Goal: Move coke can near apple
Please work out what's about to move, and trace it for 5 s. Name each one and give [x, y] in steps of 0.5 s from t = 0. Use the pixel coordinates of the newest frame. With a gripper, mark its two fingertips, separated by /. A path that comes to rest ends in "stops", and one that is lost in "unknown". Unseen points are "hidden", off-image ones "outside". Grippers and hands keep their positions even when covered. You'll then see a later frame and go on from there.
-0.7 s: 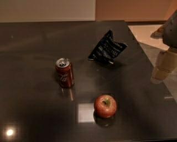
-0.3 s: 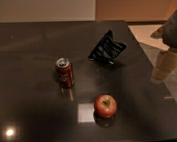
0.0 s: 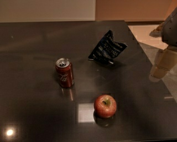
red coke can: [65, 73] [65, 73] [65, 73] [65, 73] [65, 73] [65, 73] [65, 73] [65, 73] [65, 73] [67, 72] [71, 69]
robot gripper: [153, 80]/[151, 35] [137, 73]/[138, 30] [117, 72]/[121, 30] [98, 73]/[103, 32] [87, 74]/[93, 35] [78, 77]/[85, 38] [69, 81]/[77, 42] [63, 87]/[69, 48] [61, 84]/[65, 56] [64, 76]/[66, 61] [69, 72]/[72, 56]

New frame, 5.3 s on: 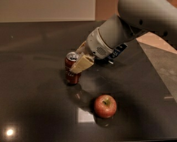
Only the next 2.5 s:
red coke can: [73, 68] [84, 75] [88, 79] [88, 81] [88, 83] [88, 84]
robot gripper: [71, 71]/[74, 55] [83, 78]/[86, 61] [86, 82]/[90, 65] [86, 86]/[90, 67] [86, 91]/[92, 64] [85, 98]/[93, 58]

